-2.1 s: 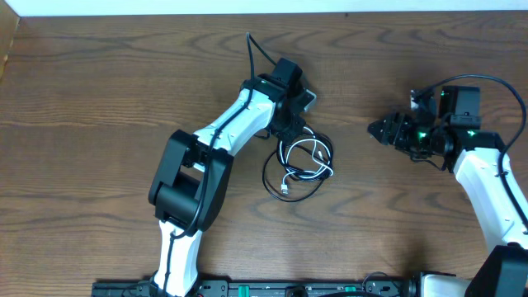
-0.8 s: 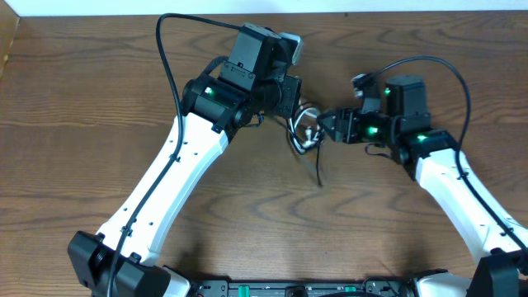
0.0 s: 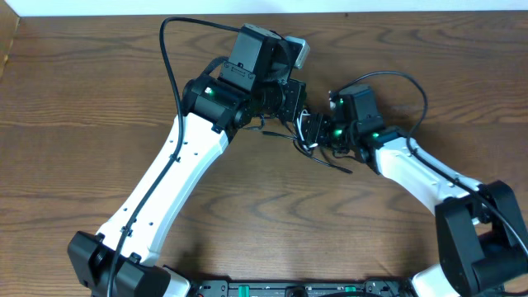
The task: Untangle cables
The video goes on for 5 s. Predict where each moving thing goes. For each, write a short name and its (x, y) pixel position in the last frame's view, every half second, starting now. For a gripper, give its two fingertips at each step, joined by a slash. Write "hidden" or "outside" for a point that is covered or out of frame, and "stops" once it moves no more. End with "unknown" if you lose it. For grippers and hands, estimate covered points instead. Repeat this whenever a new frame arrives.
white cable: (304, 130) (298, 127) (295, 124) (286, 144) (277, 148) (274, 144) (274, 144) (273, 144) (271, 142) (268, 139) (264, 139)
black cable with silver plug: (310, 141) (298, 135) (295, 132) (287, 151) (279, 151) (278, 149) stops
thin black cable: (305, 144) (297, 142) (293, 142) (288, 157) (279, 158) (279, 155) stops
robot's left gripper: (301, 95)/(303, 95) (297, 87)/(298, 88) (293, 87)/(294, 87) (291, 107)/(292, 107) (282, 138)/(283, 138) (242, 115)/(262, 117) (253, 121)/(274, 124) (294, 134)/(308, 141) (301, 139)/(312, 144) (291, 139)/(301, 143) (294, 144)/(295, 144)
robot's right gripper: (298, 129)/(314, 135) (308, 137)/(325, 145) (315, 139)/(333, 147) (312, 132)/(328, 136) (320, 135)/(337, 140) (320, 131)/(339, 136) (313, 125)/(331, 131) (349, 126)/(366, 137) (350, 130)/(367, 140) stops

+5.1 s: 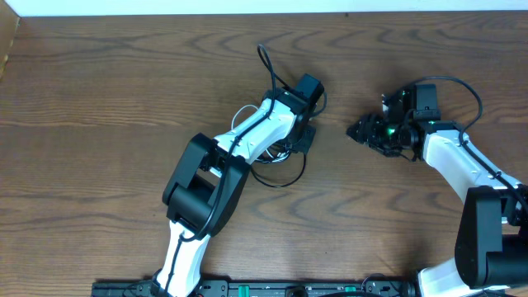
white cable: (264, 139) (302, 101) (301, 101) (312, 101) (325, 101) (337, 120) (315, 128) (297, 134) (297, 134) (334, 138) (335, 141)
black cable with silver plug: (277, 147) (304, 108) (307, 109) (316, 109) (328, 109) (342, 116) (310, 130) (285, 141) (289, 139) (324, 138) (325, 139)
thin black cable: (278, 153) (304, 118) (305, 119) (315, 119) (328, 118) (341, 118) (306, 134) (281, 146) (291, 146) (325, 144) (325, 144)
robot's left gripper: (293, 145)/(295, 145) (309, 99)/(310, 99) (311, 97)/(312, 97) (314, 98)/(314, 98) (323, 105)/(324, 104) (288, 126)/(289, 126) (257, 122)/(258, 122) (261, 124)/(263, 124) (259, 108)/(282, 114) (269, 108)/(293, 114) (269, 112)/(292, 118)
robot's right gripper: (348, 131)/(365, 139) (335, 110)/(347, 110) (313, 111)/(325, 106) (310, 105)/(322, 102) (327, 109)/(334, 110) (364, 101)/(364, 101) (404, 120)/(404, 120) (397, 119)/(397, 119) (384, 111)/(384, 111) (404, 125)/(404, 125) (383, 139)/(409, 154)

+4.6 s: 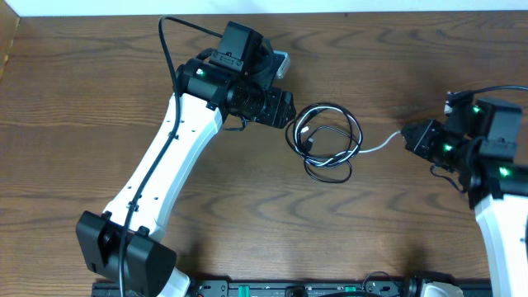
white cable: (334, 139) (336, 141) (337, 138) (337, 138) (336, 137) (322, 135) (300, 132) (290, 132) (300, 137) (291, 136) (271, 131)
black cable with silver plug: (325, 139) (325, 139) (325, 139) (325, 139) (325, 139) (319, 127) (309, 107) (307, 96) (315, 95) (305, 96) (283, 98)
thin black cable: (325, 144) (325, 144) (325, 144) (325, 144) (325, 144) (316, 136) (303, 124) (298, 118) (306, 122) (297, 125) (276, 127)
robot's left gripper: (269, 109)/(293, 115) (270, 112)/(294, 118) (283, 128)/(302, 130) (291, 140)/(302, 140) (283, 142)/(292, 141) (289, 135)/(291, 135) (299, 89)/(301, 88) (307, 71)/(309, 71) (313, 72)/(314, 72) (319, 81)/(321, 81) (271, 75)/(273, 74)
robot's right gripper: (404, 131)/(404, 131) (380, 139)/(411, 156) (408, 137)/(442, 157) (417, 140)/(451, 162) (416, 140)/(451, 163) (406, 139)/(440, 160) (358, 117)/(382, 120) (339, 108)/(356, 111) (333, 103)/(349, 110) (326, 100)/(341, 106) (391, 131)/(399, 136)

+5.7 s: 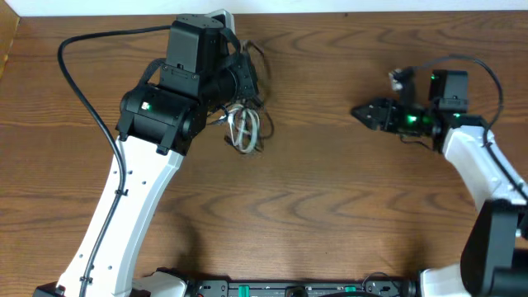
white cable: (242, 125) (261, 136) (261, 136) (261, 135) (261, 135) (270, 128) (285, 118) (312, 125) (339, 131) (345, 134) (345, 136)
black cable with silver plug: (253, 100) (283, 120) (284, 110) (283, 114) (283, 118) (299, 105) (327, 80) (339, 81) (352, 82) (355, 85) (355, 87)
thin black cable: (248, 130) (252, 141) (252, 141) (253, 140) (254, 139) (263, 135) (279, 128) (311, 130) (343, 132) (350, 132) (350, 132)
robot's left gripper: (248, 68)/(250, 67) (251, 69)/(253, 68) (272, 40)/(274, 40) (264, 48)/(265, 48) (262, 65)/(264, 65) (231, 98)/(263, 95) (235, 95)/(272, 92) (240, 85)/(276, 84) (296, 84)/(320, 95) (325, 79)/(338, 84) (327, 88)/(342, 71)
robot's right gripper: (347, 108)/(361, 110) (321, 113)/(336, 108) (325, 112)/(344, 115) (303, 106)/(319, 117) (296, 116)/(296, 116) (326, 89)/(326, 89) (357, 44)/(357, 44) outside (388, 6)/(388, 6) (386, 13)/(386, 13) (385, 15)/(385, 15)

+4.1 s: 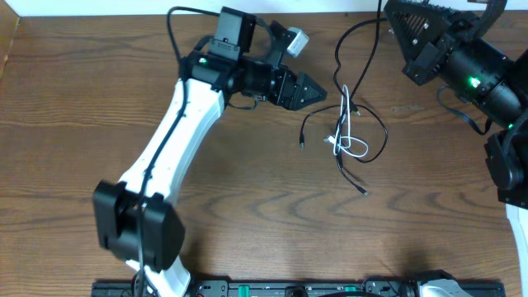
white cable: (345, 133) (345, 134) (345, 136) (342, 136) (329, 129) (304, 124) (266, 120) (261, 119) stops
black cable with silver plug: (355, 83) (355, 85) (355, 88) (358, 88) (389, 87) (447, 88) (493, 70) (505, 79) (508, 78) (506, 70) (505, 66)
thin black cable: (350, 132) (350, 132) (350, 132) (349, 133) (341, 135) (317, 133) (281, 132) (274, 124) stops
robot's left gripper: (305, 84)/(326, 94) (327, 79)/(340, 82) (329, 91)/(342, 72) (362, 104)/(366, 99) (284, 104)/(285, 104) (234, 91)/(235, 90) (202, 87)/(211, 84) (203, 94)/(228, 87) (209, 98)/(234, 91) stops
robot's right gripper: (387, 8)/(387, 8) (386, 13)/(386, 13) (385, 15)/(385, 15) (384, 20)/(384, 20) (496, 10)/(496, 10) outside outside outside outside outside outside

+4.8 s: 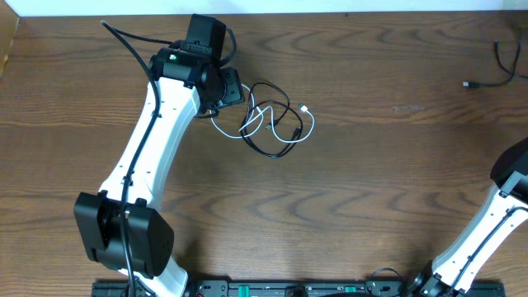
white cable: (259, 118) (259, 118) (259, 118) (259, 115) (259, 111) (260, 96) (250, 83) (258, 88) (269, 86) (260, 95) (276, 69)
robot's left gripper: (210, 102)/(235, 95) (213, 97)/(240, 92) (239, 112)/(269, 119) (248, 118)/(270, 132) (259, 123)/(261, 124) (253, 16)/(255, 17) outside outside outside outside (269, 6)/outside
robot's right gripper: outside (494, 19)/(525, 43) (399, 41)/(434, 52) (397, 54)/(433, 65) (393, 55)/(429, 66) (373, 59)/(402, 67) (350, 61)/(367, 62) (340, 55)/(341, 39) (291, 79)/(285, 42) (258, 68)/(258, 68) (303, 26)/(303, 26)

